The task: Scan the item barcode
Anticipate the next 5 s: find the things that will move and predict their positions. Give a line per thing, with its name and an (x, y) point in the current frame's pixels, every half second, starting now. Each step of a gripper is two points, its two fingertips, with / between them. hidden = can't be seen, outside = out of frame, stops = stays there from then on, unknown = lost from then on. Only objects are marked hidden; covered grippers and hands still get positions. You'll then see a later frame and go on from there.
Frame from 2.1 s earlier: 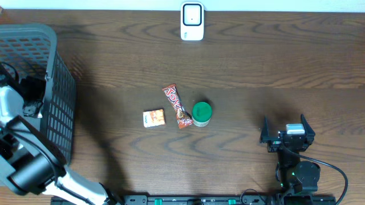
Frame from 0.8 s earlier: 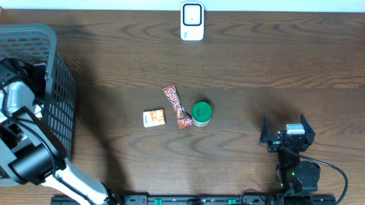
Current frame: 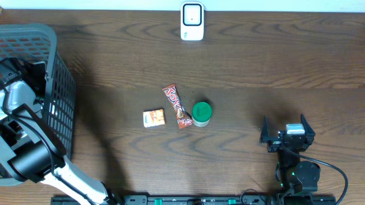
white and green medicine box: hidden hidden (27, 77) (87, 82) (146, 88) (185, 100) (199, 108) (205, 105) (216, 104) (232, 104) (235, 107)
robot's left gripper: (44, 94)/(58, 92) (45, 94)/(56, 91) (10, 70)/(23, 65) (34, 56)/(45, 51) (143, 72)/(151, 74) (195, 97)/(202, 99) (201, 102)/(208, 104) (207, 100)/(214, 103) (218, 97)/(225, 101) (233, 94)/(240, 101) (235, 102)/(242, 108)
robot's right gripper: (266, 116)/(299, 114) (266, 116)/(299, 114) (266, 116)/(299, 114) (266, 116)/(299, 114) (266, 116)/(299, 114) (266, 116)/(299, 114) (266, 116)/(299, 114) (249, 121)/(275, 115) (238, 128)/(256, 121) (253, 131)/(278, 118) (251, 138)/(278, 121)

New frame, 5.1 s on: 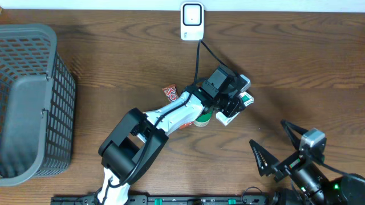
white and green medicine box: (235, 108) (233, 111) (232, 112) (232, 112) (232, 112) (232, 112) (232, 114) (232, 116) (233, 119) stops
robot's left gripper: (236, 100)/(244, 107) (229, 92)/(245, 104) (205, 63)/(229, 79) (52, 35)/(92, 30) outside/(28, 23) (3, 42)/(37, 26) (4, 42)/(38, 27) (8, 42)/(41, 27) (8, 42)/(41, 27) (14, 43)/(45, 28) (13, 42)/(44, 27)
robot's right gripper: (252, 139)/(280, 121) (251, 143)/(279, 125) (247, 152)/(273, 134) (261, 109)/(281, 116) (257, 100)/(272, 116) (239, 99)/(255, 108) (234, 96)/(250, 103) (232, 95)/(247, 112) (251, 113)/(267, 134) (250, 114)/(265, 136) (238, 117)/(249, 140)

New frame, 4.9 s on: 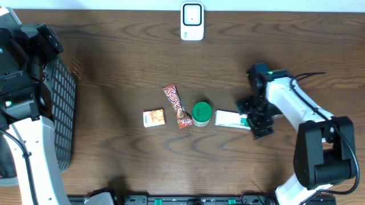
white and green medicine box: (233, 120) (233, 120) (233, 120) (233, 120) (233, 120) (233, 120) (232, 117) (229, 113) (230, 114) (232, 116) (233, 117)
robot's left gripper: (13, 42)/(44, 27) (13, 42)/(44, 27) (13, 42)/(44, 27) (13, 42)/(44, 27) (13, 42)/(44, 27) (13, 42)/(45, 27) (13, 42)/(45, 28) (14, 43)/(45, 28) outside/(33, 26) stops
robot's right gripper: (242, 116)/(254, 139) (232, 113)/(238, 138) (240, 109)/(244, 134) (235, 108)/(238, 132) (236, 111)/(240, 132) (236, 110)/(240, 132) (237, 112)/(240, 131) (231, 105)/(236, 119) (233, 103)/(238, 114) (233, 103)/(237, 113) (239, 109)/(242, 118)

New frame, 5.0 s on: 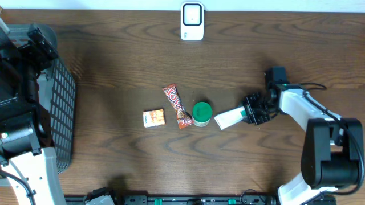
white and green medicine box: (233, 117) (232, 120) (225, 118) (220, 120) (220, 120) (220, 120) (220, 120) (220, 125) (220, 129) (217, 116) (212, 100)
robot's right gripper: (239, 109)/(242, 118) (235, 111)/(238, 122) (227, 108)/(229, 120) (231, 87)/(232, 107) (232, 111)/(243, 131) (226, 103)/(241, 122) (220, 113)/(230, 125) (221, 118)/(223, 122) (223, 125)/(224, 126) (215, 112)/(216, 113) (214, 87)/(214, 86)

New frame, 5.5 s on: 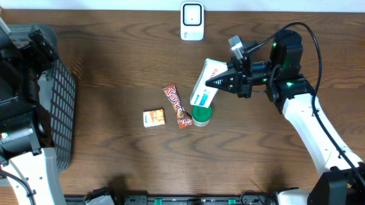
white and green medicine box: (208, 83) (209, 74) (210, 63) (214, 44) (192, 18) (194, 15) (196, 17) (198, 22) (199, 28) (229, 49) (288, 73)
robot's right gripper: (205, 82)/(205, 81) (205, 81)/(204, 80) (209, 57)/(210, 58) (218, 39)/(218, 40) (198, 14)/(198, 15) (199, 8)/(199, 9) (206, 14)/(206, 16) (202, 18)/(201, 20) (200, 29)/(200, 30) (231, 47)/(232, 48) (315, 65)/(316, 66)

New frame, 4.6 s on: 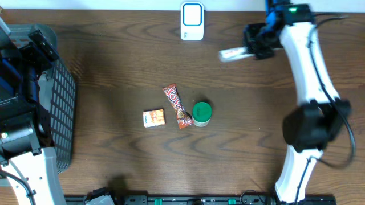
white and green medicine box: (236, 54) (301, 77) (336, 105) hidden hidden (350, 161) stops
robot's right gripper: (246, 51)/(247, 52) (323, 65)/(324, 67) (356, 117)/(357, 119) outside (364, 124)/outside (295, 56)/(310, 81) (188, 87)/(213, 83) (194, 106)/(210, 86) (193, 125)/(205, 107) (196, 125)/(206, 111) (198, 118)/(209, 108)

